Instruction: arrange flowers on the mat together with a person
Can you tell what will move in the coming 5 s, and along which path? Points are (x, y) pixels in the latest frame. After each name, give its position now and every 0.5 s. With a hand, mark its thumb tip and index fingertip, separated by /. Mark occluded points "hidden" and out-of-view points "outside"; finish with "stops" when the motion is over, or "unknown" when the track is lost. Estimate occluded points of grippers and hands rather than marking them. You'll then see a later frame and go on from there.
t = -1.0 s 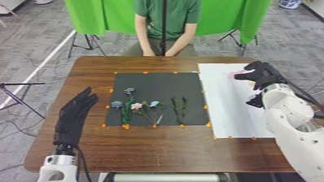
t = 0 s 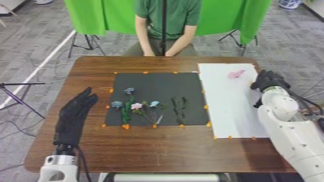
pale yellow daisy head: (252, 83) (248, 83) hidden hidden hidden hidden (195, 73) (174, 82) (178, 90) (179, 95) (179, 97)
right robot hand: (251, 87)/(257, 79) (249, 86)/(253, 79) (244, 86)/(250, 79) (239, 85)/(246, 79) (232, 83)/(235, 77) (213, 79)/(215, 73) (195, 74)/(195, 69) (176, 84)/(173, 78) (178, 92)/(177, 85) (180, 97)/(179, 90) (182, 91)/(182, 84)

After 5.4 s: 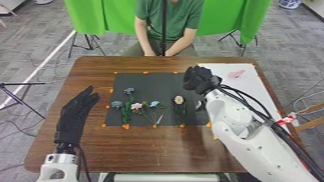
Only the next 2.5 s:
pink flower head: (236, 74) (236, 74) (230, 80) (202, 98) (192, 104) (192, 104)
right robot hand: (184, 87)/(185, 78) (250, 48)/(246, 25) (228, 92)/(238, 76) (231, 90)/(237, 80) (229, 91)/(233, 83) (227, 93)/(230, 85)
human hand on the left: (154, 57)/(152, 61) (204, 37)/(209, 42) (227, 78)/(233, 81) (203, 94)/(201, 99) (195, 77)/(199, 84) (197, 24)/(200, 29)
human hand on the right: (163, 56)/(160, 61) (154, 56)/(153, 60) stops

